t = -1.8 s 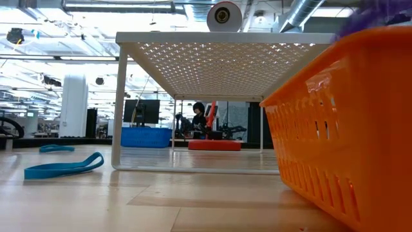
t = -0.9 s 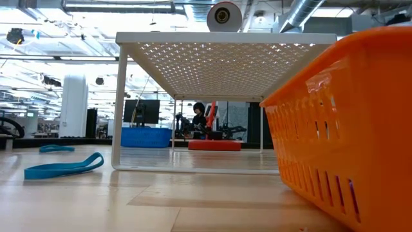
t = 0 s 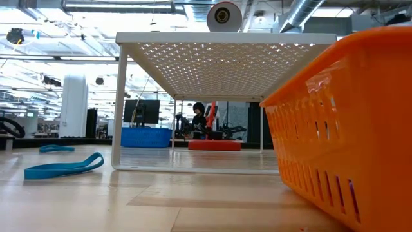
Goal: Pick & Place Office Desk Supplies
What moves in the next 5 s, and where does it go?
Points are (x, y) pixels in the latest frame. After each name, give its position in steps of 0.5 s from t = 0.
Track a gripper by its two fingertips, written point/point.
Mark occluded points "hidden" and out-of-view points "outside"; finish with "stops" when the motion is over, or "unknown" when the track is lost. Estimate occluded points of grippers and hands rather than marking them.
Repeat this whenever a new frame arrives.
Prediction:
teal elastic band: (66, 168) (66, 168) (66, 168) (66, 168) (53, 161) (55, 140) (109, 78) (133, 32) hidden hidden hidden
robot's left gripper: outside (19, 113)/outside (49, 160)/(22, 162) (64, 172)/(54, 175) (46, 175)/(46, 175) (56, 124)/(56, 124) (95, 74)/(95, 74) (122, 35)/(122, 35) (151, 42)/(151, 42) (155, 93)/(155, 93) (154, 113)/(154, 113)

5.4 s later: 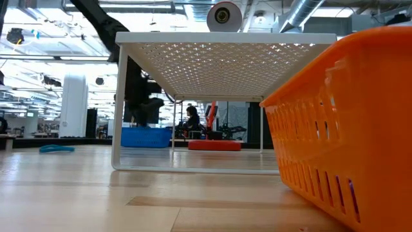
teal elastic band: (57, 148) (57, 148) (57, 148) (57, 148) (57, 148) (57, 148) (57, 148) (57, 149) (62, 145) (83, 116) (112, 84)
robot's left gripper: (144, 125)/(144, 125) (142, 108)/(145, 109) (128, 105)/(134, 105) (89, 128)/(93, 126) (67, 139)/(70, 138) (60, 147)/(64, 147) (55, 156)/(58, 157) (58, 156)/(58, 156) (62, 151)/(62, 151) (81, 121)/(81, 121) (122, 76)/(122, 76)

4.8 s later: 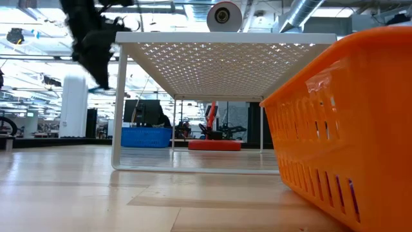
teal elastic band: (102, 90) (128, 77) (144, 100) (145, 113) (145, 126) hidden hidden hidden hidden hidden hidden
robot's left gripper: (107, 90)/(107, 90) (133, 74)/(133, 74) (147, 95)/(147, 95) (151, 119)/(151, 119) (151, 122)/(151, 122) (152, 122)/(155, 122) (151, 119)/(157, 119) (154, 93)/(158, 91) (146, 62)/(145, 51) outside outside
robot's right gripper: outside outside outside outside outside outside outside outside outside (355, 82)/(367, 85) (303, 100)/(315, 104)

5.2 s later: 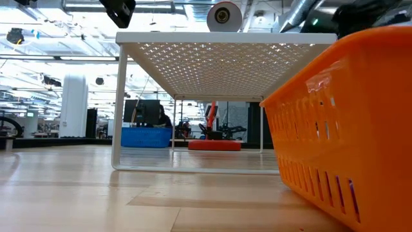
robot's right gripper: (305, 116)/(317, 118) (299, 146)/(310, 147) (295, 149)/(300, 149) (297, 135)/(297, 135) (304, 78)/(304, 78) (294, 6)/(294, 6) outside outside outside outside outside

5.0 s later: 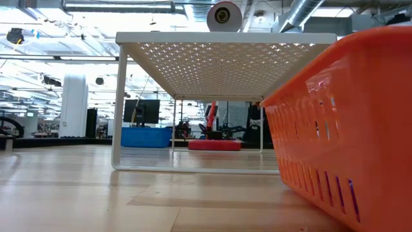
teal elastic band: hidden hidden hidden hidden hidden hidden hidden (163, 94) (155, 128) hidden hidden
robot's left gripper: outside outside outside outside outside outside (168, 32)/(168, 32) (163, 87)/(163, 87) (159, 118)/(159, 118) (155, 123)/(159, 122) (153, 118)/(162, 115)

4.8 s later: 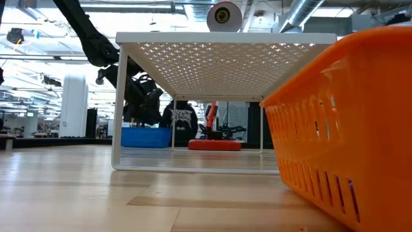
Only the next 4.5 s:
robot's left gripper: (153, 124)/(161, 121) (159, 74)/(161, 65) outside outside outside outside outside outside outside outside
robot's right gripper: outside outside/(327, 0) outside outside outside outside outside outside outside outside

